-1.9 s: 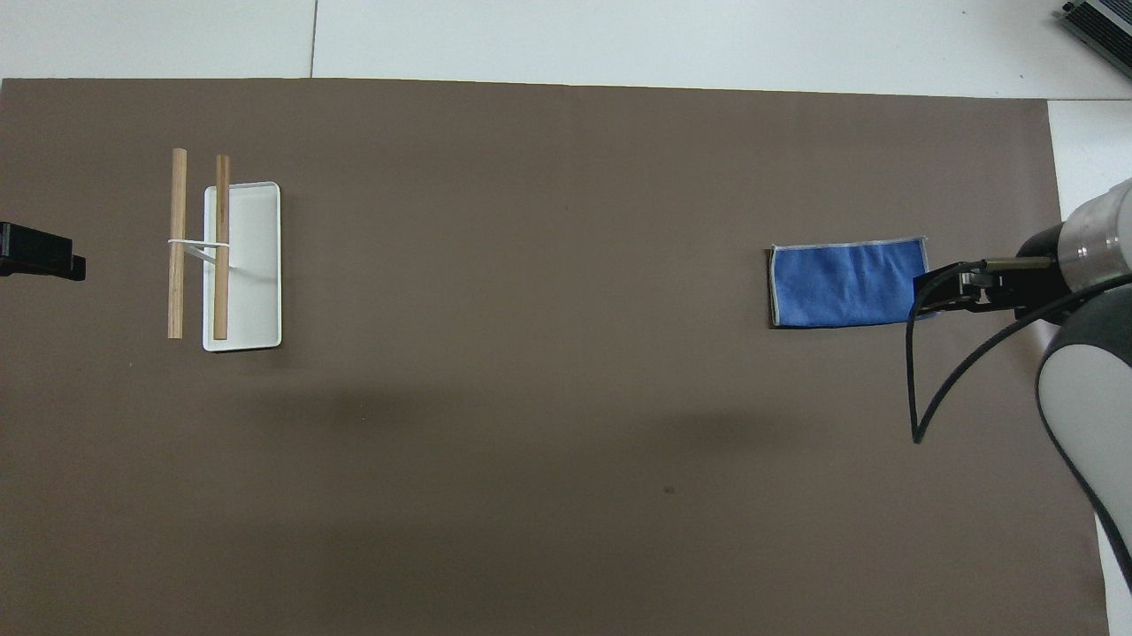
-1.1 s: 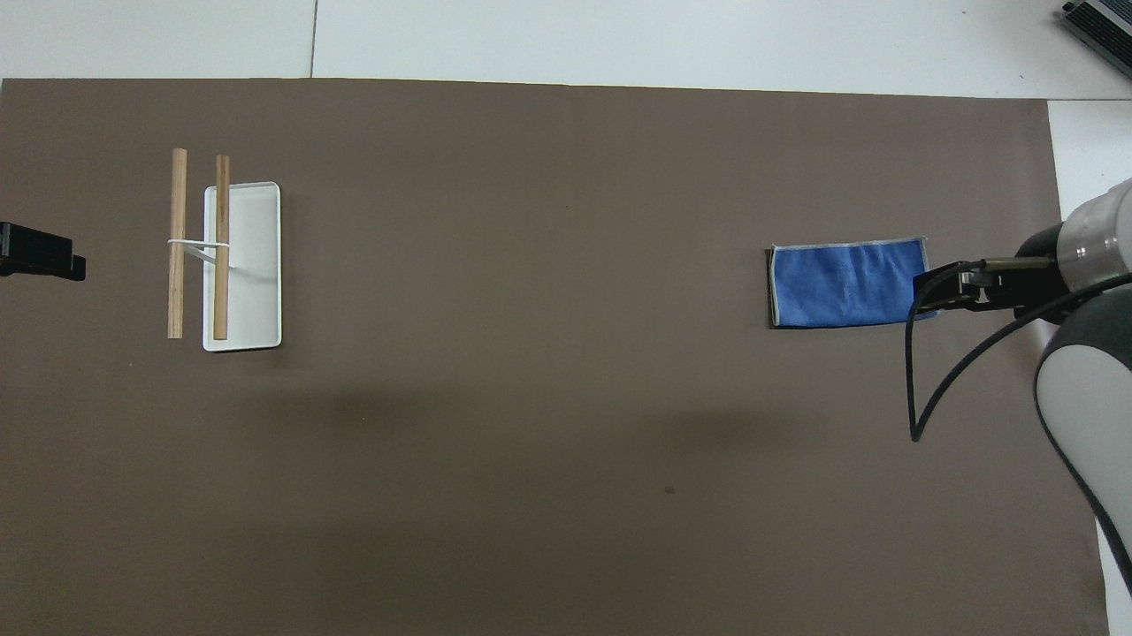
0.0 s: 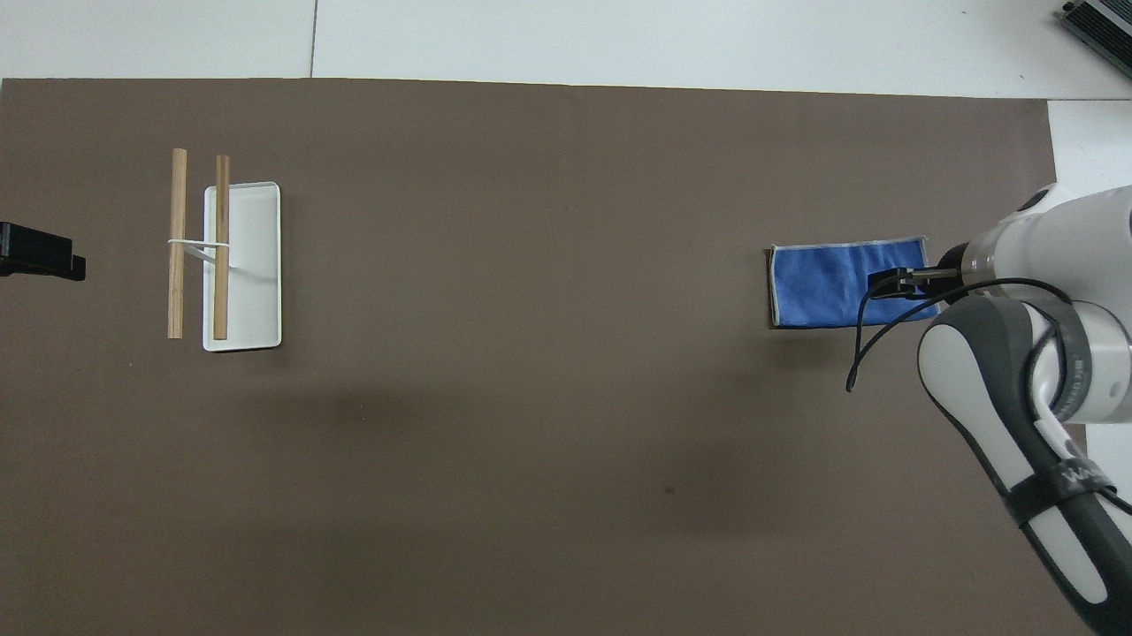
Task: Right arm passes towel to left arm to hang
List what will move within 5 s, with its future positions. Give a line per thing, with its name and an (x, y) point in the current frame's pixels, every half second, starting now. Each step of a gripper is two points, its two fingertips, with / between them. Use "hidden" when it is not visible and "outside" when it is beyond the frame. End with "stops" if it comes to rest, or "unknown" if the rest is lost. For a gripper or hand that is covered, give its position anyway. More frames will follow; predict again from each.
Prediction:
blue towel: (849, 284) (849, 284) (850, 283) (844, 282) (821, 281) (762, 279) (674, 260) (574, 245) (511, 239) (501, 237) (503, 234)
robot's left gripper: (73, 268)/outside (73, 268)/outside (73, 268)/outside (73, 268)/outside (73, 268)/outside (75, 268)/outside (81, 269)/outside (183, 255)/(118, 285) (319, 241)/(277, 297) (417, 225)/(397, 296) (444, 209)/(441, 284)
robot's right gripper: (914, 287)/(850, 286) (886, 288)/(827, 289) (878, 292)/(825, 292) (848, 289)/(840, 289) (823, 286)/(818, 286) (747, 279)/(742, 279) (657, 262)/(652, 260) (571, 257)/(566, 254) (517, 249)/(513, 245) stops

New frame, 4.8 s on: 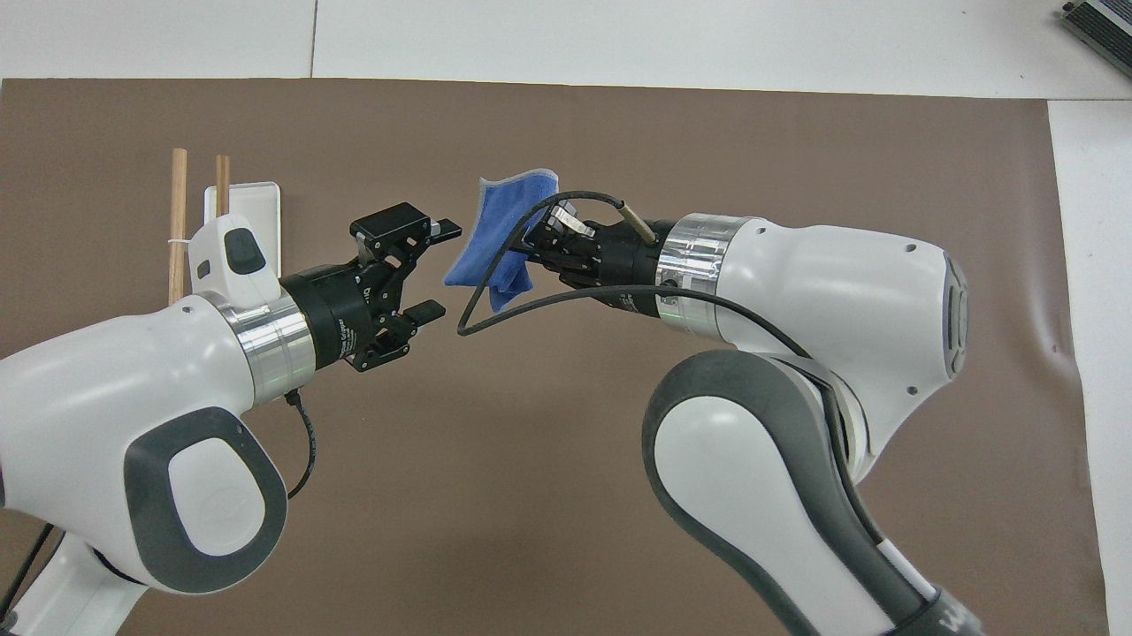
blue towel: (502, 235) (505, 233) (507, 230) (510, 229) (512, 227) (513, 226) (500, 258) (431, 252) (373, 259) (287, 276) (243, 281)
robot's left gripper: (447, 219)/(438, 295) (442, 200)/(446, 276) (441, 194)/(454, 272) (457, 206)/(471, 269) (469, 219)/(477, 257) (470, 235)/(471, 237) (445, 227)/(446, 229) (371, 203)/(371, 205) (304, 213)/(304, 214) (220, 243)/(219, 244) (137, 250)/(137, 252)
robot's right gripper: (518, 246)/(514, 241) (519, 244)/(515, 239) (523, 240)/(519, 235) (525, 238)/(521, 234) (526, 237)/(522, 233) (526, 238)/(522, 233) (532, 248)/(519, 233) (607, 285)/(562, 245) (748, 299)/(676, 270) (810, 298)/(733, 274) (877, 288)/(792, 271)

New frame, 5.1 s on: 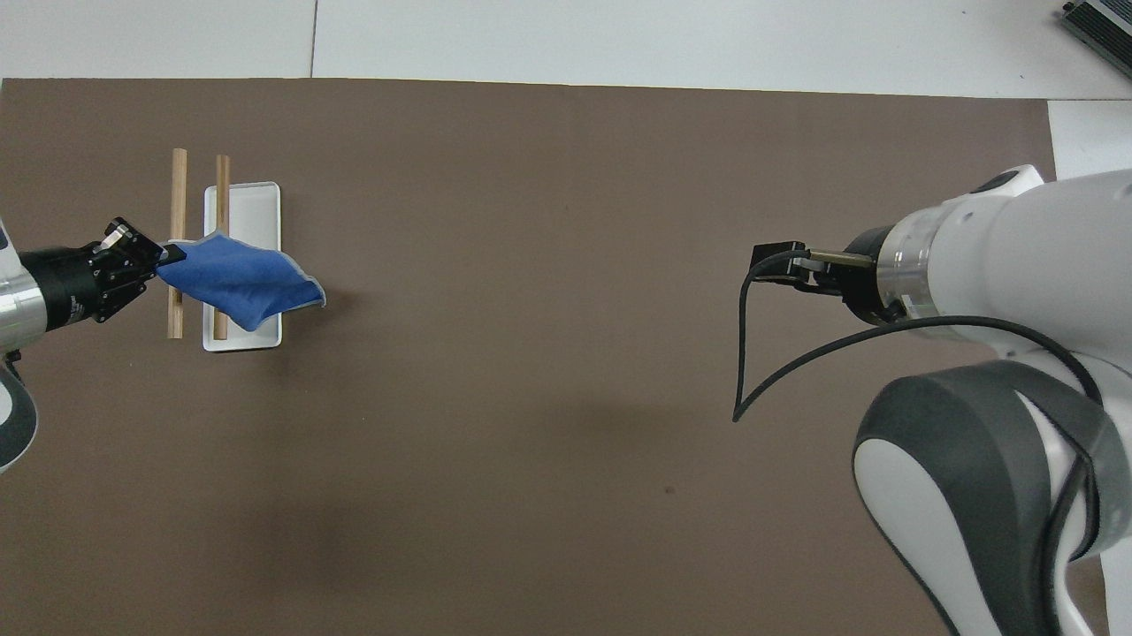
blue towel: (241, 281) (182, 262) (182, 265) (190, 264) (205, 259) (211, 258) stops
robot's left gripper: (115, 245)/(115, 246) (77, 229)/(76, 230) (84, 240)/(84, 241) (106, 254)/(105, 256) (145, 264)/(144, 266) (142, 270)/(141, 271) (144, 276)/(143, 277) (144, 271)/(133, 284) (129, 263)/(107, 286) (87, 252)/(60, 272) (53, 250)/(18, 266)
robot's right gripper: (919, 282)/(831, 266) (1008, 297)/(909, 283) (1036, 295)/(936, 280) (1040, 305)/(940, 289) stops

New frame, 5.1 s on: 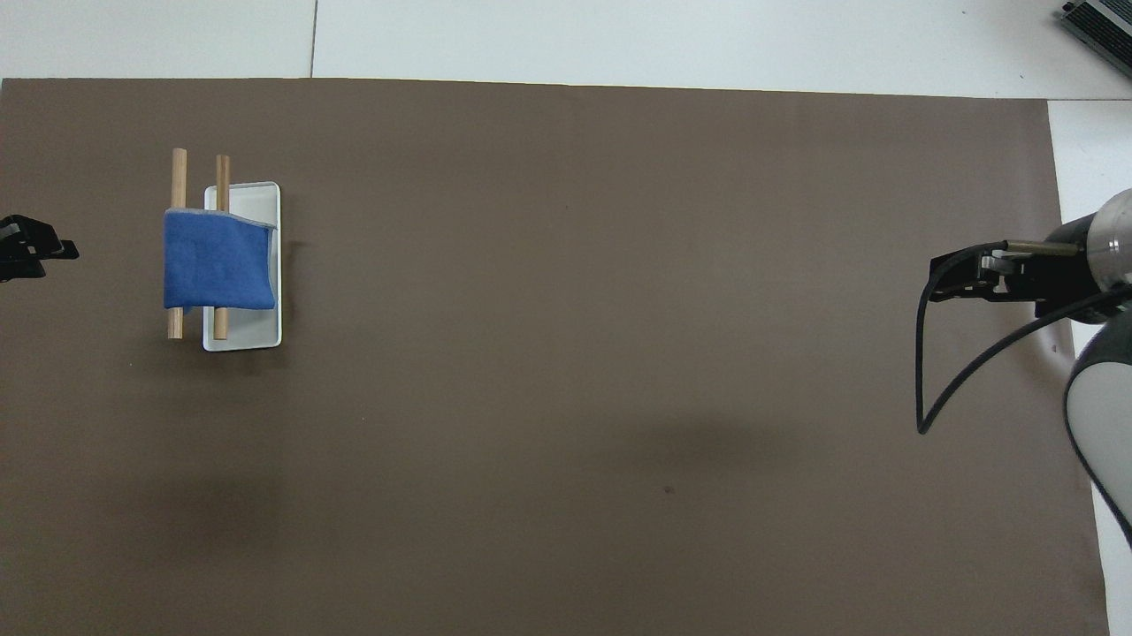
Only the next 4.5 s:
robot's left gripper: (49, 251)/(13, 267) (100, 250)/(55, 264) (92, 263)/(44, 273) (90, 257)/(32, 264) (109, 240)/(12, 252) (117, 225)/(22, 243) (125, 217)/(31, 235) stops

